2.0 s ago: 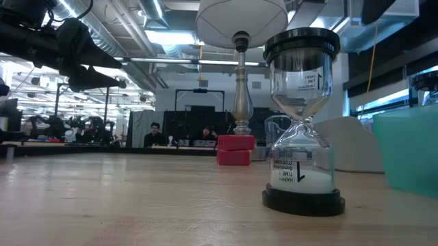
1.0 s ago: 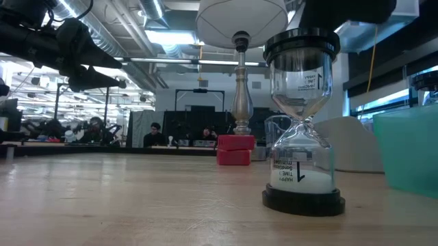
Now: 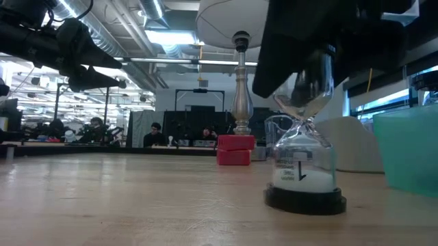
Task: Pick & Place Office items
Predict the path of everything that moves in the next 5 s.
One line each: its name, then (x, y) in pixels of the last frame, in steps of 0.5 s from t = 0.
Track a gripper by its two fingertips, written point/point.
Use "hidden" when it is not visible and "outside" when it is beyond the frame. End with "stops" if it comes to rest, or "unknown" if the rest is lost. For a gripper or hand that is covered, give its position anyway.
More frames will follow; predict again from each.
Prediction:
hourglass with black caps: (305, 122) (320, 72) (397, 5) hidden hidden hidden hidden hidden hidden hidden hidden
robot's right gripper: (262, 93)/(294, 115) (280, 63)/(301, 85) outside outside outside outside outside (421, 3)/outside (300, 26)/(365, 40) (239, 55)/(282, 61) (232, 86)/(259, 89)

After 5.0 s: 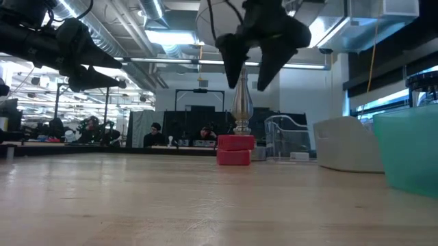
red box: (236, 142) (236, 142) (236, 142) (236, 142) (233, 133) (268, 100) (332, 79) (354, 105) (346, 125) (344, 132) (342, 140)
robot's right gripper: (232, 86)/(259, 89) (225, 123)/(248, 127) (223, 144)/(247, 145) (224, 144)/(245, 145) (228, 143)/(241, 144) (257, 93)/(271, 94) (321, 85)/(337, 77) (346, 105)/(365, 102) (336, 138)/(356, 137) (340, 140)/(362, 137) (335, 139)/(365, 135)

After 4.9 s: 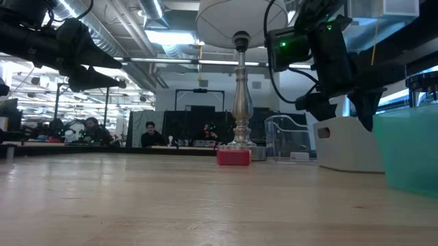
red box: (233, 157) (233, 157) (233, 157) (233, 157) (233, 157) (236, 158) (240, 129) (293, 119) (346, 109) (391, 107) (381, 130)
robot's right gripper: (336, 140)/(364, 137) (306, 108)/(341, 100) (248, 102)/(269, 105) (229, 140)/(246, 147) (223, 157)/(239, 167) (224, 159)/(240, 167) (227, 139)/(239, 143) (296, 81)/(309, 82) (348, 93)/(368, 88) (379, 113)/(407, 108) (368, 139)/(395, 139)

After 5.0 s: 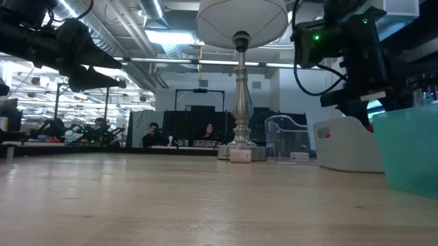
small pale pink box: (240, 156) (240, 156) (240, 156) (240, 156) (240, 156) (240, 156) (240, 156) (241, 156) (241, 156) (240, 156) (233, 145)
robot's right gripper: (368, 139)/(395, 139) (360, 141)/(389, 141) (342, 135)/(385, 135) (289, 93)/(319, 98) (244, 119)/(259, 126) (237, 139)/(247, 148) (237, 149)/(247, 159) (237, 150)/(247, 159) (239, 152)/(249, 159) (238, 152)/(248, 158) (232, 142)/(242, 147)

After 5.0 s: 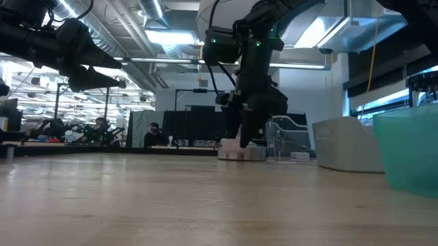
small pale pink box: (233, 145) (201, 153) (194, 155) stops
robot's left gripper: (119, 85)/(122, 69) (119, 85)/(122, 69) (119, 85)/(122, 69) (119, 85)/(122, 69) (119, 85)/(122, 69) (118, 83)/(126, 65) (145, 89)/(154, 69) (178, 113)/(187, 103) (195, 129)/(214, 118) (189, 140)/(217, 136) (177, 159)/(208, 155)
robot's right gripper: (232, 142)/(242, 147) (231, 130)/(240, 133) (222, 120)/(230, 123) (206, 114)/(230, 125) (206, 54)/(237, 77) (243, 18)/(272, 40) (246, 17)/(274, 40) (247, 17)/(275, 40) (252, 19)/(281, 41) (271, 24)/(299, 46) (276, 24)/(301, 47)

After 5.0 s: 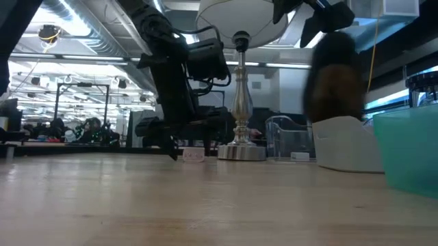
small pale pink box: (194, 155) (188, 154) (201, 139) (201, 66) (207, 25) (210, 23) (213, 21) (224, 20) (246, 22) (268, 25) (281, 26)
robot's left gripper: (177, 159)/(208, 155) (182, 158)/(201, 157) (194, 145)/(210, 144) (203, 74)/(214, 75) (205, 28)/(217, 29) (208, 23)/(219, 26) (213, 20)/(224, 22) (214, 18)/(225, 20) (215, 16)/(228, 18) (215, 6)/outside (184, 23)/(200, 12)
robot's right gripper: (276, 24)/(301, 47) (276, 23)/(300, 47) (268, 18)/(292, 44) (251, 7)/(272, 37) (233, 7)/(254, 32) outside/(239, 25) outside/(228, 25) (213, 4)/(225, 21) (216, 8)/(224, 19) (231, 25)/(239, 34) (307, 7)/(315, 18)

